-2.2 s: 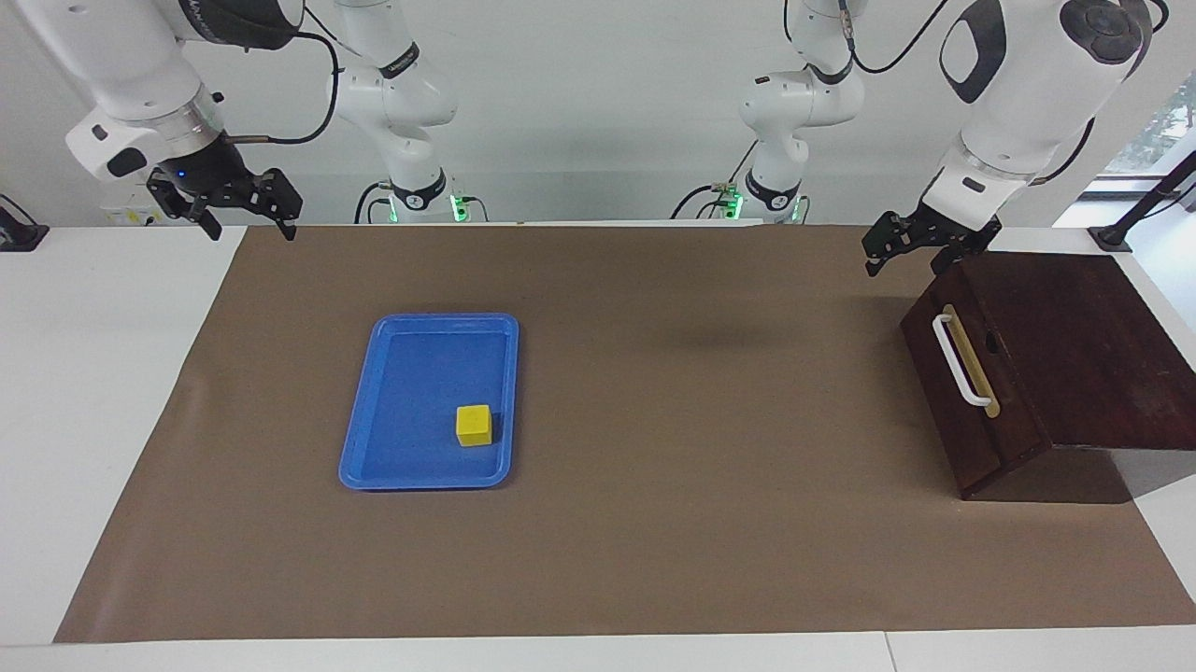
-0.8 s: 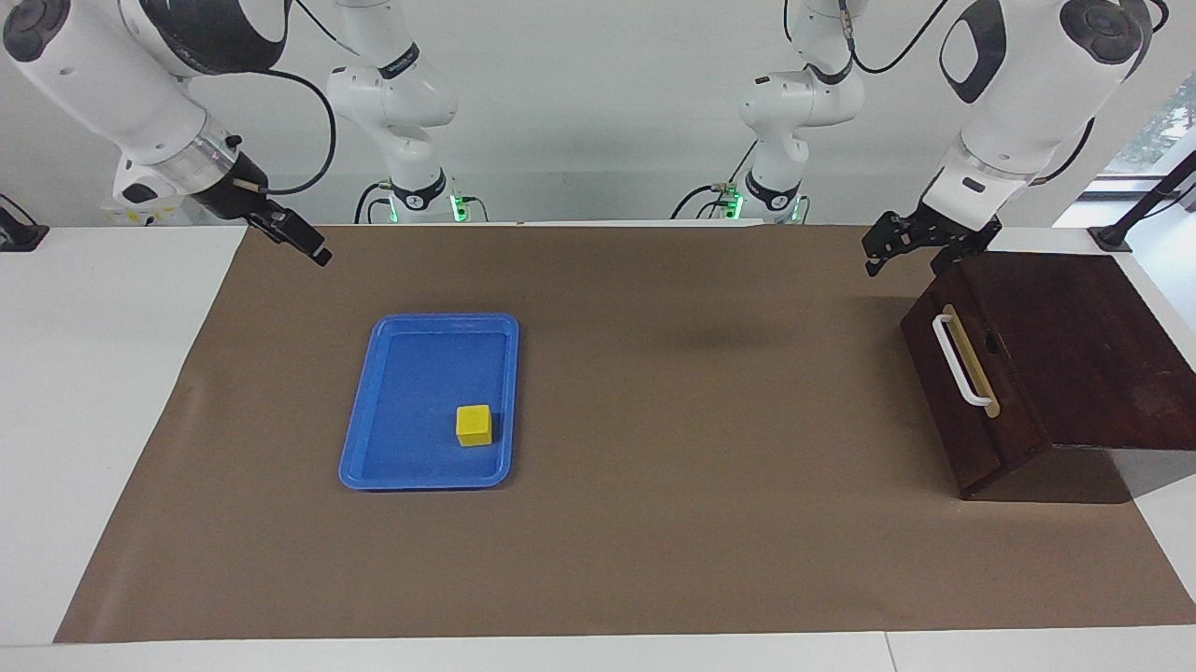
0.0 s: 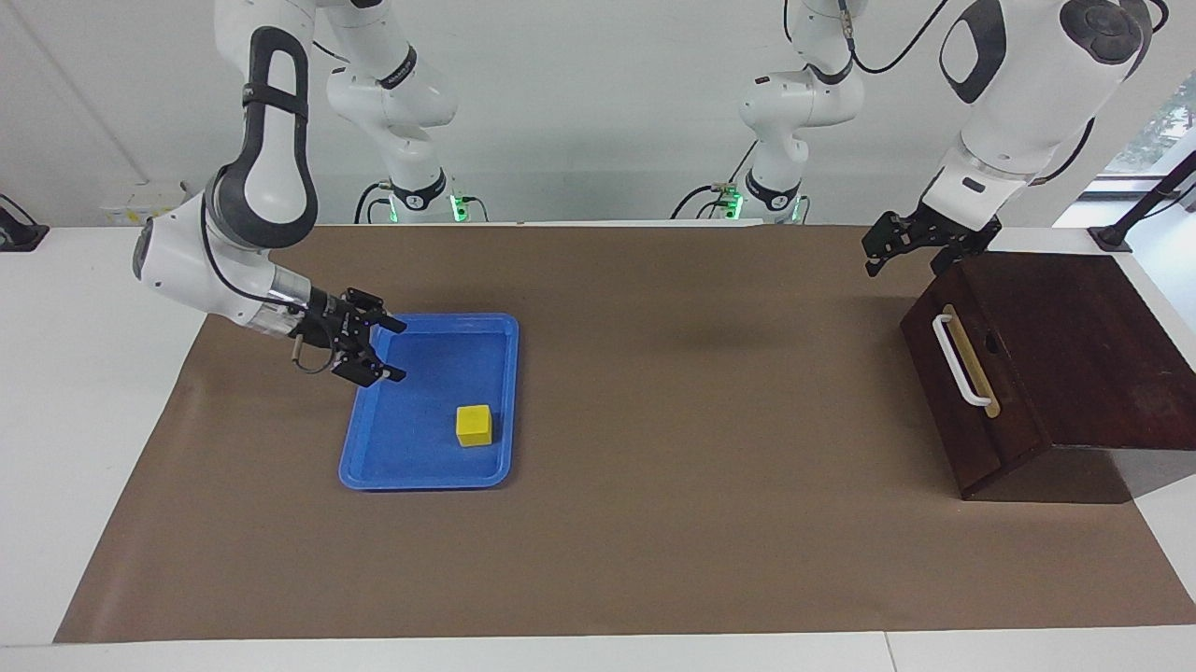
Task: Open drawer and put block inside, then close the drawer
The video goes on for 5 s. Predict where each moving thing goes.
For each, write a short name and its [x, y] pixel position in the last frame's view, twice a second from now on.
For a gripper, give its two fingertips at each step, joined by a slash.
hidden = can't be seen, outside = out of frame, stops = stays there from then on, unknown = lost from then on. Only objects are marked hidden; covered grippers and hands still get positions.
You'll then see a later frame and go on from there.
yellow block: [475, 426] [475, 426] [475, 426] [475, 426] [475, 426] [475, 426] [475, 426] [478, 426] [478, 418] [475, 409] [464, 329]
wooden drawer with white handle: [1022, 364] [1022, 364] [1022, 364] [1022, 364] [1022, 364] [1022, 364] [1022, 364] [1022, 364] [1021, 364] [1020, 364] [973, 364]
robot's left gripper: [874, 271]/[934, 269] [874, 271]/[934, 269] [874, 271]/[934, 269] [873, 270]/[933, 268] [874, 274]/[935, 272] [905, 310]/[971, 302] [915, 364]/[980, 357] [924, 377]/[987, 370] [913, 378]/[975, 374] [896, 378]/[957, 377] [851, 380]/[912, 383]
robot's right gripper: [402, 330]/[402, 374] [440, 377]/[439, 423] [449, 393]/[445, 441] [464, 399]/[462, 446] [469, 401]/[467, 447] [469, 401]/[468, 447] [473, 407]/[472, 442] [480, 413]/[479, 439] [480, 413]/[480, 440] [471, 386]/[473, 414] [461, 316]/[464, 345]

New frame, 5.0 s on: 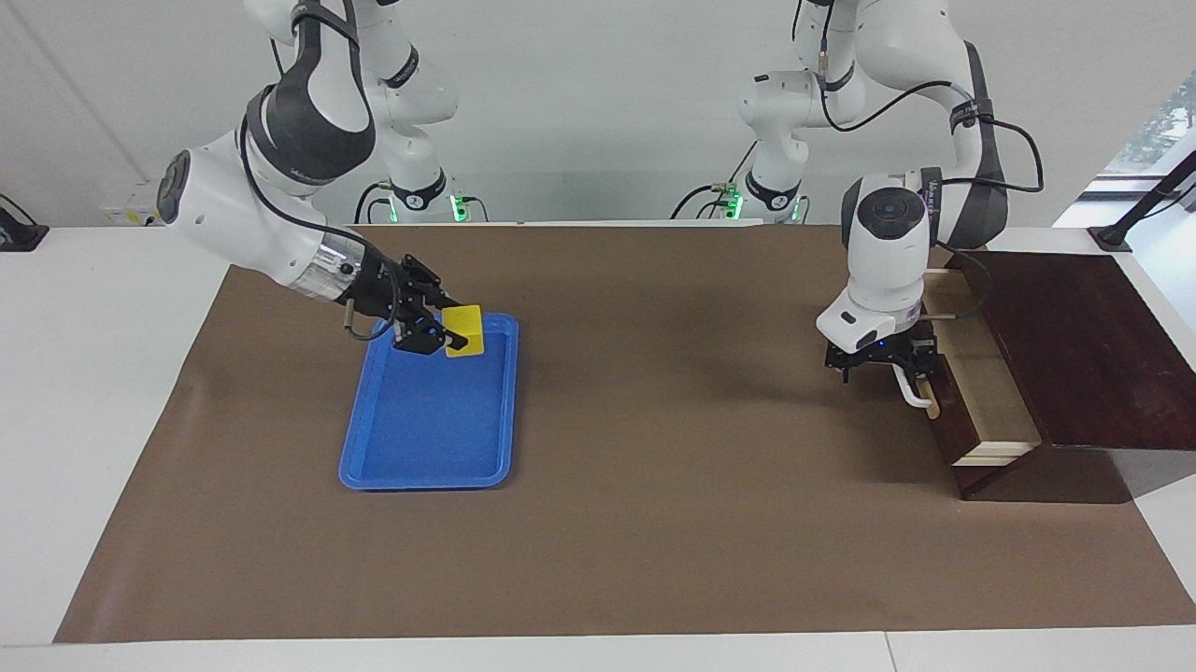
yellow block: [463, 330] [475, 315] [476, 314] [492, 312] [531, 309] [618, 295] [657, 289] [669, 295] stops
robot's left gripper: [853, 380]/[914, 383] [838, 374]/[899, 379] [836, 363]/[898, 366] [824, 306]/[884, 294] [781, 308]/[804, 267] [793, 315]/[782, 267] [766, 332]/[753, 283] [756, 330]/[742, 281] [716, 316]/[703, 269] [691, 311]/[678, 264] [691, 311]/[682, 280]
robot's right gripper: [461, 318]/[464, 347] [475, 297]/[477, 327] [475, 297]/[477, 327] [477, 295]/[479, 326] [562, 287]/[562, 317] [629, 275]/[630, 304] [661, 272]/[665, 300] [666, 279]/[670, 307] stops

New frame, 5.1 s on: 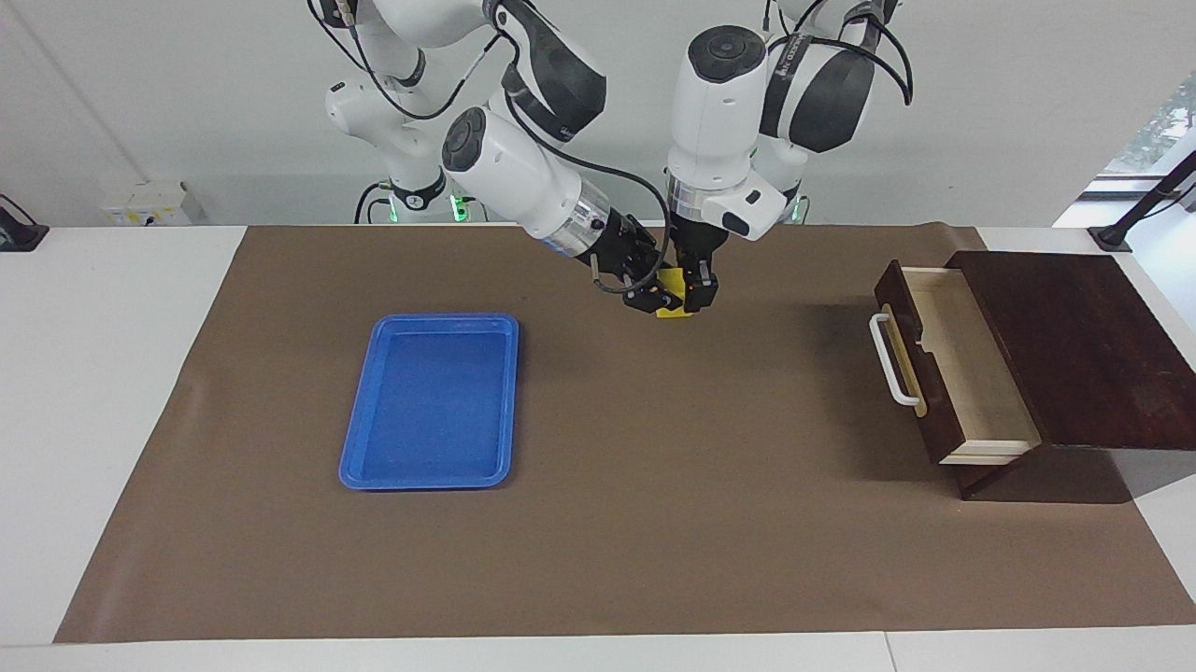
yellow block: [675, 293] [675, 294] [680, 297] [739, 308] [869, 324] [956, 334] [963, 345] [952, 356] stops
robot's left gripper: [692, 311]/[684, 282] [692, 311]/[684, 283] [694, 313]/[685, 286] [755, 326]/[747, 297] [896, 344]/[888, 313] [986, 354]/[974, 324] [984, 366]/[972, 338] [968, 375]/[957, 348] [961, 376]/[948, 349] [972, 378]/[950, 332] [906, 366]/[893, 318]
robot's right gripper: [671, 276]/[676, 304] [671, 277]/[676, 304] [664, 265]/[672, 313] [530, 309]/[517, 366] [387, 325]/[379, 377] [294, 300]/[319, 334] [234, 237]/[293, 246] [216, 195]/[287, 192] [224, 237]/[293, 233] [216, 248]/[285, 246] [212, 247]/[282, 245]

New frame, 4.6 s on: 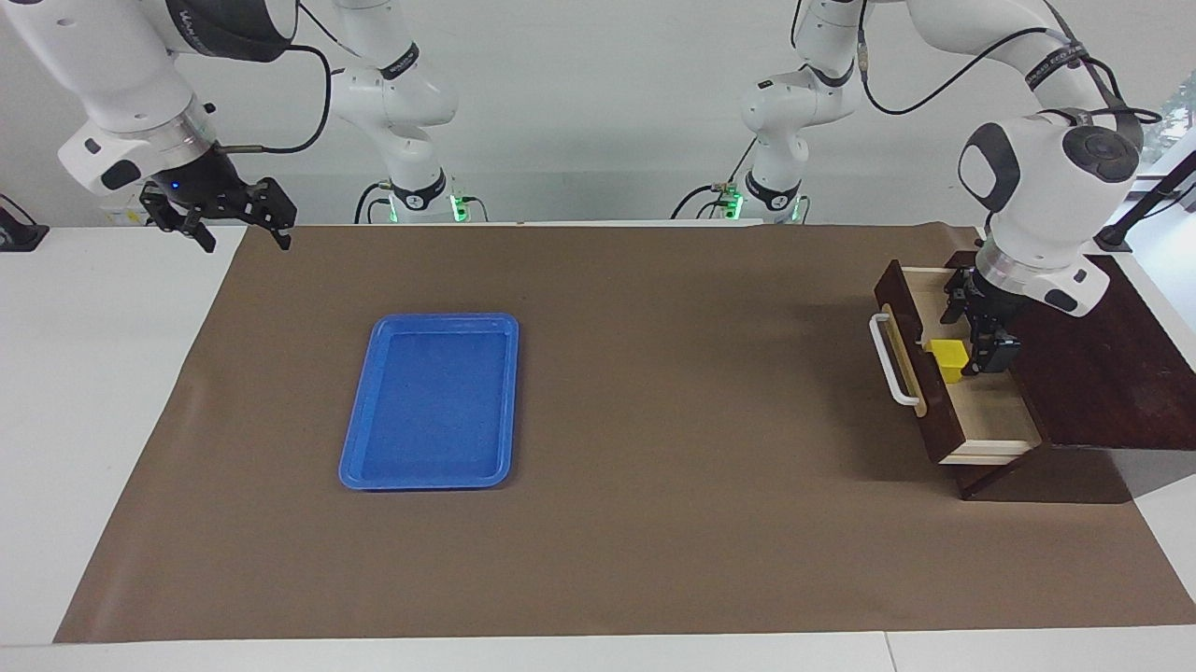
wooden drawer with white handle: [961, 364] [961, 364] [961, 364] [964, 364] [993, 364] [1020, 364] stops
robot's left gripper: [972, 374]/[950, 328] [901, 366]/[889, 319] [896, 373]/[887, 325] [910, 377]/[901, 330] [949, 378]/[938, 331] [986, 377]/[973, 331] [980, 377]/[970, 330] [934, 343]/[939, 298] [897, 290]/[940, 265] [876, 270]/[932, 262] [865, 267]/[923, 262]

